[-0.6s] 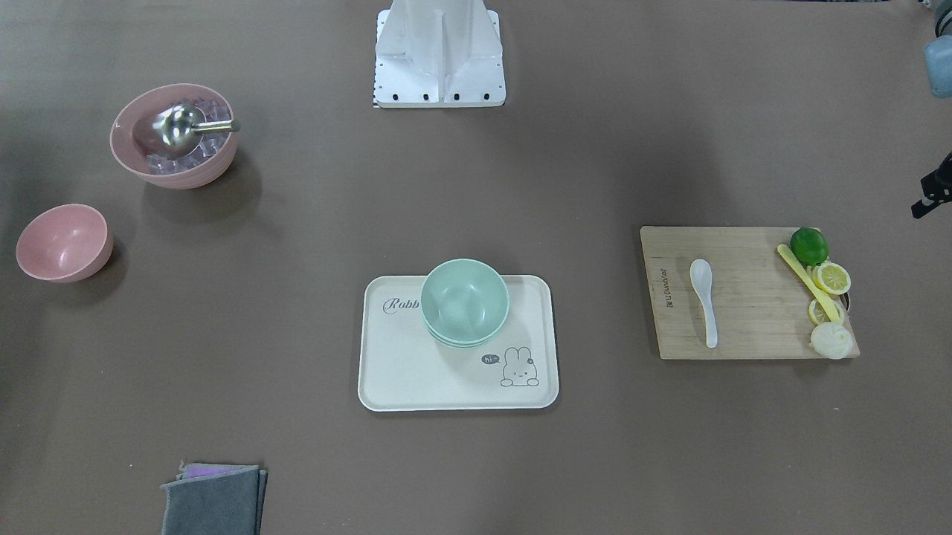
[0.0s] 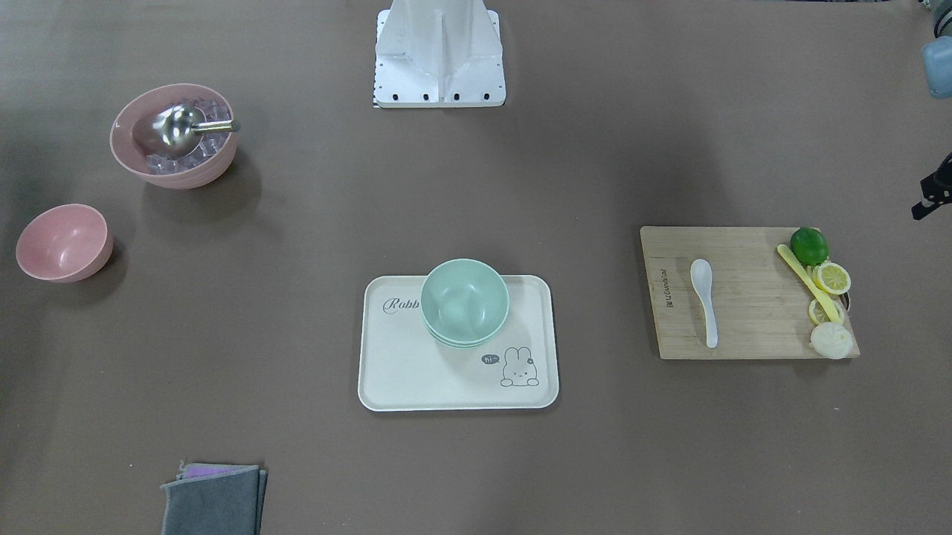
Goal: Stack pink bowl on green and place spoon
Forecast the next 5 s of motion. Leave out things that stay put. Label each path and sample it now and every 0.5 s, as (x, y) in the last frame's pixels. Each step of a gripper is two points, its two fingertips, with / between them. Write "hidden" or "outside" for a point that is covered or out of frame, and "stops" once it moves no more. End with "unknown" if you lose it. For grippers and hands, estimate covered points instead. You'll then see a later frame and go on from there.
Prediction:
small pink bowl: (64, 244) (64, 244) (64, 244) (64, 244) (64, 244) (64, 244) (64, 244) (74, 249) (117, 273) (200, 290) (379, 287)
robot's left gripper: outside/(918, 218) outside/(921, 220) outside/(920, 217) outside/(920, 217) outside/(920, 218) outside/(919, 219) outside/(919, 219) outside/(919, 220) (947, 237)/(890, 231) (874, 255)/(820, 251) (819, 266)/(768, 264)
robot's right gripper: outside outside outside outside outside (3, 219)/outside (35, 224)/outside (43, 236)/(19, 242) (61, 259)/(59, 259) (199, 295)/(197, 295) (397, 276)/(395, 276)

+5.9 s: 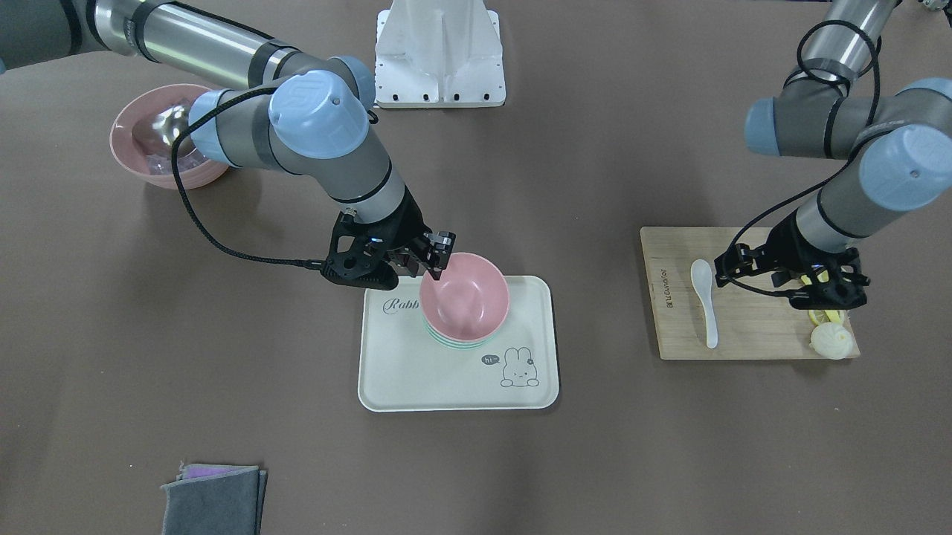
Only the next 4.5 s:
white spoon: (704, 299) (697, 299) (691, 300) (667, 299) (565, 295) (501, 300) (480, 316) stops
robot's left gripper: (754, 291)/(705, 290) (738, 316)/(694, 314) (711, 314)/(690, 313) (673, 317)/(665, 316) (570, 315)/(562, 315) (494, 310)/(483, 310) (547, 312)/(515, 310) (761, 304)/(710, 294) outside/(901, 269) outside
robot's right gripper: (431, 263)/(396, 259) (398, 250)/(342, 246) (367, 253)/(311, 250) (306, 261)/(251, 257) (162, 271)/(105, 273) (88, 270)/(29, 275) (69, 271)/(10, 275) (29, 270)/outside outside outside

